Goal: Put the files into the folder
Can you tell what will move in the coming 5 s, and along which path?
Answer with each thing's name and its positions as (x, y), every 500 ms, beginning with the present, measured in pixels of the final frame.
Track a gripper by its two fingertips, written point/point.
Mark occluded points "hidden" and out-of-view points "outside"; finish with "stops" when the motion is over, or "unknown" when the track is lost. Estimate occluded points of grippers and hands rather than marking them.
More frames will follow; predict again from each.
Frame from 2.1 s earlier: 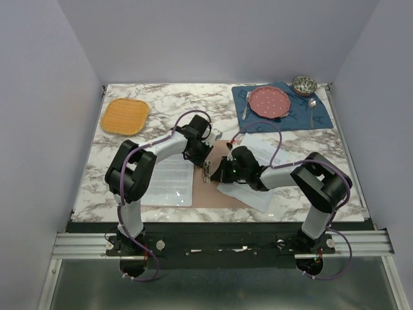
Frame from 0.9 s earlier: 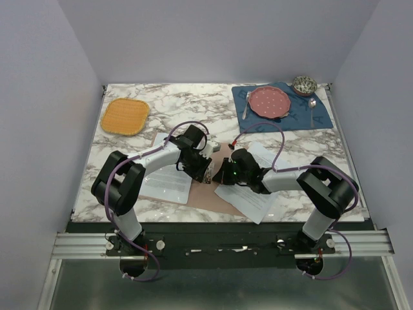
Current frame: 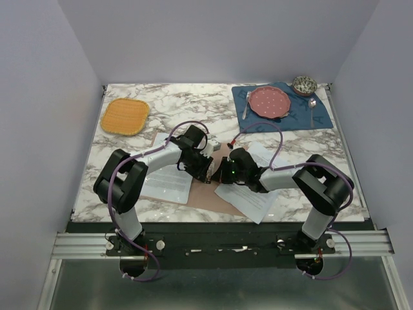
robot's left gripper: (201, 178)/(205, 181) (202, 178)/(206, 181) (204, 180)/(204, 180) (204, 179)/(204, 179) (208, 171)/(208, 171) (189, 146)/(189, 146) (180, 160)/(180, 160) (180, 164)/(180, 164) (177, 167)/(177, 167) (175, 158)/(175, 158) (172, 157)/(172, 157)
robot's right gripper: (212, 177)/(212, 177) (211, 176)/(211, 176) (210, 176)/(210, 176) (210, 177)/(210, 177) (210, 177)/(210, 177) (209, 179)/(209, 179) (201, 176)/(201, 176) (199, 173)/(199, 173) (200, 157)/(200, 157) (221, 141)/(232, 144) (264, 158)/(281, 168)

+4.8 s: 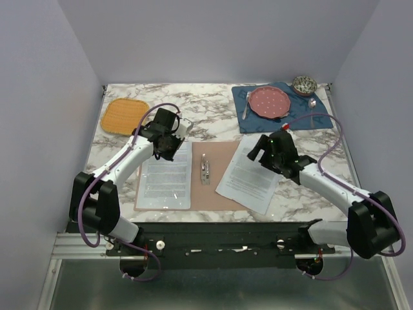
stack of printed white papers: (252, 173) (252, 173) (248, 172) (246, 175) (241, 173) (234, 171) stops
robot's left gripper: (173, 157)/(173, 157) (171, 156)/(171, 156) (171, 156)/(171, 156) (172, 157)/(172, 157) (172, 157)/(172, 157) (173, 157)/(173, 157) (173, 157)/(173, 157) (173, 158)/(173, 158) (176, 160)/(176, 160) (177, 162)/(177, 162) (176, 164)/(176, 164)
robot's right gripper: (250, 154)/(266, 163) (273, 168)/(289, 178) (273, 175)/(279, 179) (274, 178)/(274, 178) (267, 169)/(267, 169) (258, 164)/(258, 164) (255, 163)/(255, 163) (242, 130)/(244, 130) (223, 133)/(223, 133) (221, 137)/(221, 137) (220, 138)/(220, 138)

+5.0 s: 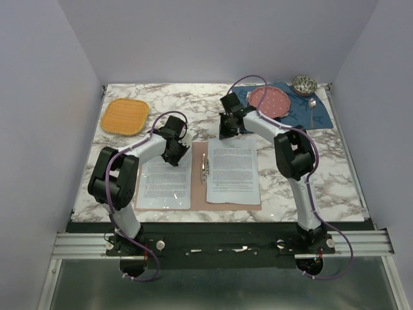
stack of printed white papers: (233, 170) (232, 174) (231, 176) (231, 176) (231, 176) (232, 177) stops
robot's left gripper: (176, 164)/(176, 164) (176, 165)/(176, 165) (175, 165)/(175, 165) (175, 165)/(175, 165) (189, 164)/(189, 164) (194, 169)/(194, 169) (195, 169)/(195, 169) (196, 166)/(196, 166) (198, 171)/(198, 171) (201, 171)/(201, 171) (201, 171)/(201, 171)
robot's right gripper: (220, 138)/(220, 138) (217, 142)/(217, 142) (215, 137)/(223, 138) (250, 163)/(259, 166) (255, 178)/(263, 182) (255, 185)/(262, 188) (254, 188)/(260, 191) (251, 189)/(257, 191) (251, 190)/(256, 191) (249, 190)/(253, 191) (249, 182)/(254, 184)

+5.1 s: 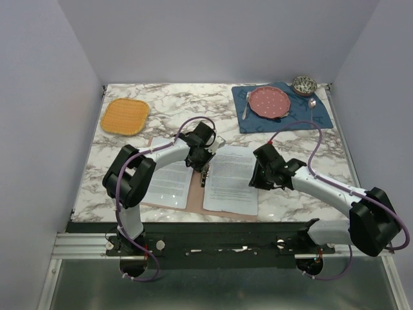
robot's left gripper: (201, 171)/(201, 171) (201, 171)/(201, 171) (201, 171)/(201, 171) (201, 171)/(201, 171) (201, 171)/(201, 171) (199, 157)/(199, 157) (183, 154)/(183, 155) (176, 160)/(177, 161) stops
robot's right gripper: (250, 184)/(256, 186) (255, 192)/(261, 194) (254, 194)/(259, 195) (252, 194)/(257, 195) (250, 194)/(257, 196) (236, 168)/(243, 169) (211, 142)/(215, 144) (204, 147)/(208, 149) (203, 150)/(206, 152) (201, 153)/(204, 156) (201, 156)/(204, 158)

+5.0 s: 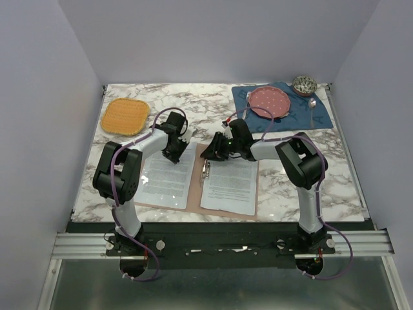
robot's left gripper: (175, 162)/(176, 162) (175, 161)/(176, 162) (174, 160)/(174, 160) (173, 160)/(174, 160) (170, 153)/(174, 155) (180, 143)/(197, 154) (189, 139)/(206, 148) (192, 145)/(209, 154) (194, 148)/(211, 155) stops
robot's right gripper: (201, 156)/(204, 158) (200, 156)/(203, 158) (199, 156)/(201, 158) (197, 161)/(199, 162) (200, 162)/(201, 162) (215, 159)/(215, 159) (224, 158)/(224, 158) (212, 164)/(212, 164) (203, 161)/(203, 161) (200, 161)/(200, 161) (196, 165)/(196, 165)

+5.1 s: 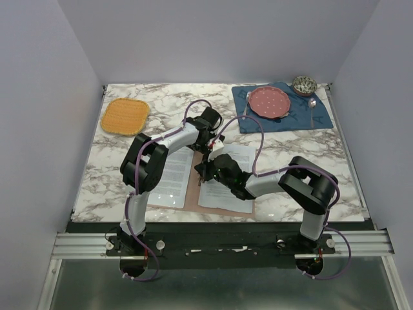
robot's right gripper: (195, 166)/(195, 166) (193, 170)/(193, 170) (193, 173)/(193, 173) (193, 175)/(193, 175) stops

